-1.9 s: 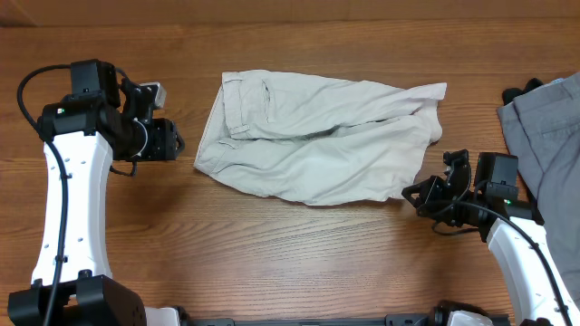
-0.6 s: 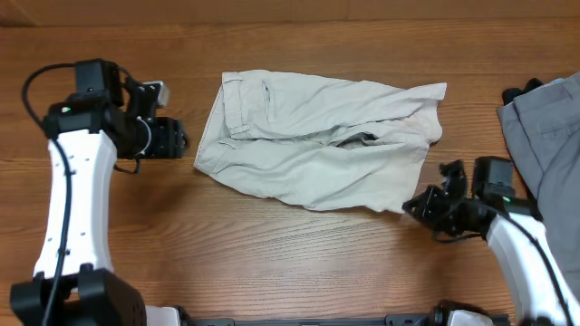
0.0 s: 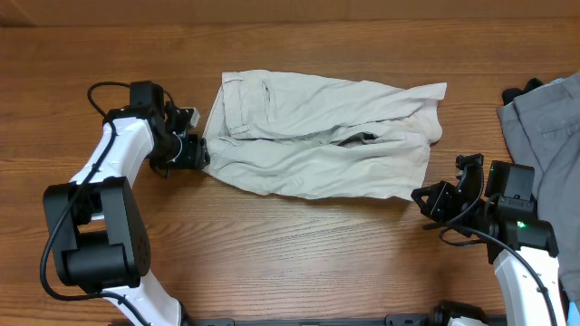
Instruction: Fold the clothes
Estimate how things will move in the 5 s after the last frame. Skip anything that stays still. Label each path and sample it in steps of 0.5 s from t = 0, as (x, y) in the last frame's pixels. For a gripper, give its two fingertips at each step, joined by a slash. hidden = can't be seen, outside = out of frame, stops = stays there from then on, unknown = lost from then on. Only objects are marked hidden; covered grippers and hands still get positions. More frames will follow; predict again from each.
beige shorts: (317, 136) (318, 137) (316, 142) (310, 164) (302, 180) (301, 204) (291, 167) (280, 130) (274, 119) (274, 134) (276, 140)
robot's left gripper: (186, 161)/(207, 160) (209, 174)/(209, 174) (185, 164)/(185, 164) (138, 153)/(138, 153) (93, 137)/(93, 137) (118, 127)/(118, 127) outside (151, 49)/(151, 49) (183, 140)/(183, 140) (146, 174)/(165, 172) (133, 150)/(178, 144)
robot's right gripper: (413, 194)/(413, 194) (414, 192)/(414, 192) (435, 173)/(435, 173) (463, 150)/(463, 150) (502, 136)/(502, 136) (497, 128)/(497, 128) outside (440, 36)/(440, 36) (383, 144)/(383, 144) (404, 171)/(427, 173) (390, 130)/(423, 136)

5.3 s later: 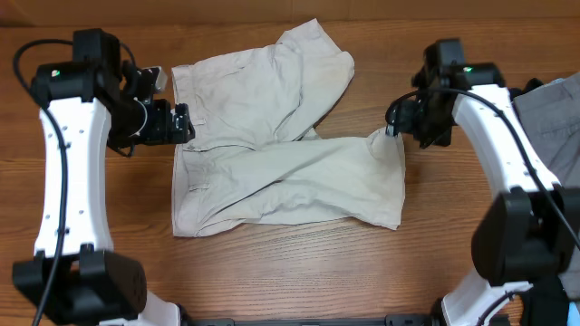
beige shorts: (276, 140) (276, 140) (276, 140) (279, 139) (287, 138) (287, 138) (287, 138) (287, 138) (290, 136) (302, 136) (303, 136)
robot's left gripper: (150, 139)/(194, 134) (165, 148)/(201, 142) (165, 149)/(202, 143) (166, 150)/(202, 143) (166, 146)/(202, 140) (188, 144)/(220, 141) (196, 145)/(227, 142) stops
robot's right gripper: (386, 133)/(418, 139) (380, 121)/(380, 121) (390, 121)/(403, 127) (400, 122)/(400, 122) (414, 97)/(428, 107) (347, 83)/(367, 89) (333, 93)/(350, 98) (328, 92)/(346, 99) (349, 95)/(349, 95) (363, 85)/(384, 88) (380, 91)/(398, 106)

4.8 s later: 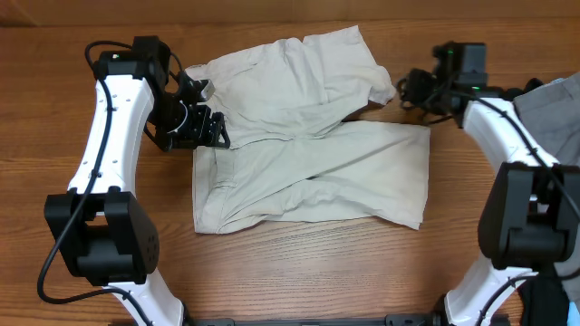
beige shorts: (303, 136) (303, 136) (303, 135) (304, 135) (304, 135) (304, 135) (308, 135) (313, 135) (314, 135) (313, 137) (302, 140)
robot's left gripper: (198, 146)/(228, 144) (200, 144)/(231, 143) (200, 145)/(231, 143) (200, 145)/(231, 143) (200, 144)/(231, 142) (201, 144)/(232, 142) (201, 144)/(232, 142) (187, 130)/(224, 129) (223, 151)/(246, 143) (240, 143)/(240, 143) (195, 135)/(195, 135)
robot's right gripper: (396, 87)/(412, 95) (355, 79)/(367, 104) (366, 83)/(373, 96) (412, 80)/(424, 90) (391, 85)/(406, 101) (388, 93)/(390, 97) (420, 80)/(430, 93) (412, 90)/(433, 112) (374, 116)/(402, 131) (358, 139)/(390, 145) (362, 162)/(393, 173)

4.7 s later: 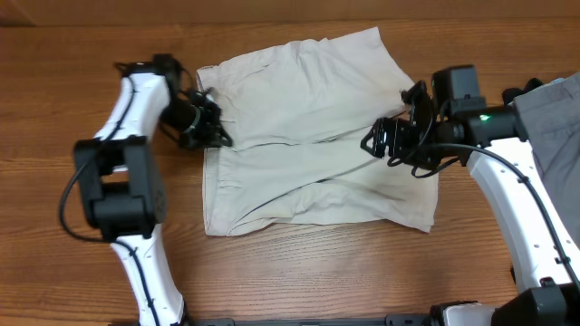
beige shorts: (313, 138) (295, 142) (291, 143) (288, 143) (287, 143) (291, 144) (295, 145) (295, 145) (295, 145) (293, 147) (275, 155)
robot's left gripper: (226, 141)/(226, 141) (193, 138)/(194, 137) (187, 140)/(187, 140) (183, 139)/(183, 139) (182, 139)/(183, 139) (183, 138)/(183, 138) (157, 157)/(195, 144) (165, 167)/(207, 153) (192, 233)/(229, 213) (215, 241)/(216, 240) (178, 242)/(179, 241)
robot's right gripper: (362, 148)/(395, 155) (376, 180)/(392, 188) (386, 204)/(398, 212) (405, 207)/(424, 225) (394, 220)/(407, 234) (418, 231)/(418, 232) (414, 215)/(434, 235) (409, 213)/(429, 233) stops

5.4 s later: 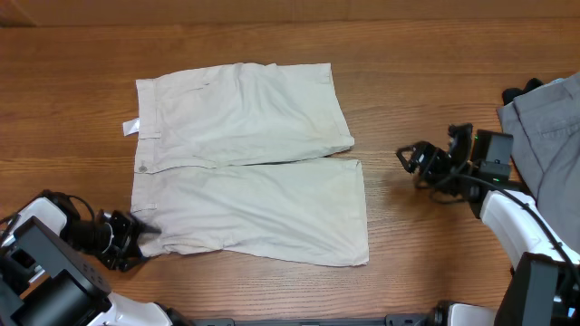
beige shorts: (248, 164) (248, 164) (248, 164) (248, 164) (248, 164) (248, 164) (249, 164) (261, 162) stops
robot's left gripper: (149, 256)/(160, 231) (138, 254)/(159, 217) (114, 227)/(142, 195) (156, 202)/(189, 186) (185, 197)/(214, 186) (187, 197)/(216, 186) (188, 199)/(216, 187) (187, 199)/(216, 188) (177, 184)/(209, 174) (130, 204)/(176, 183) (113, 242)/(159, 210)
robot's right gripper: (396, 151)/(418, 164) (364, 139)/(383, 161) (341, 128)/(361, 142) (329, 100)/(347, 116) (329, 69)/(344, 79) (318, 71)/(335, 79) (323, 81)/(324, 81) (363, 51)/(371, 59) (414, 39)/(435, 59) (454, 72)/(487, 93) (423, 150)/(458, 175)

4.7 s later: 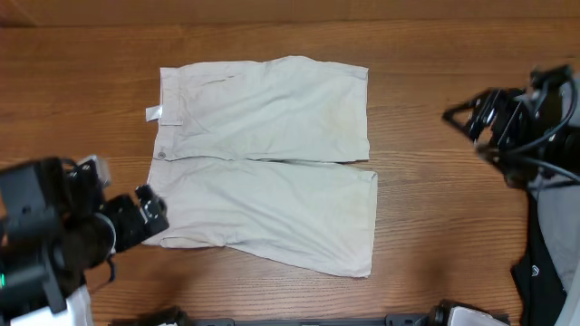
robot's left gripper: (111, 232)/(161, 205) (130, 247)/(171, 215) (146, 254)/(179, 219) (127, 272)/(148, 236) (131, 250)/(142, 230) (133, 240)/(151, 207) (133, 240)/(152, 206) (134, 240)/(152, 208) (142, 250)/(162, 217) (158, 244)/(158, 244) (151, 228)/(151, 227)
robot's right gripper: (442, 125)/(475, 153) (395, 171)/(431, 194) (365, 247)/(397, 273) (360, 265)/(388, 291) (356, 269)/(382, 292) (363, 264)/(372, 274) (359, 270)/(370, 282) (361, 271)/(362, 271) (375, 250)/(375, 250) (377, 246)/(377, 246) (394, 213)/(394, 214)

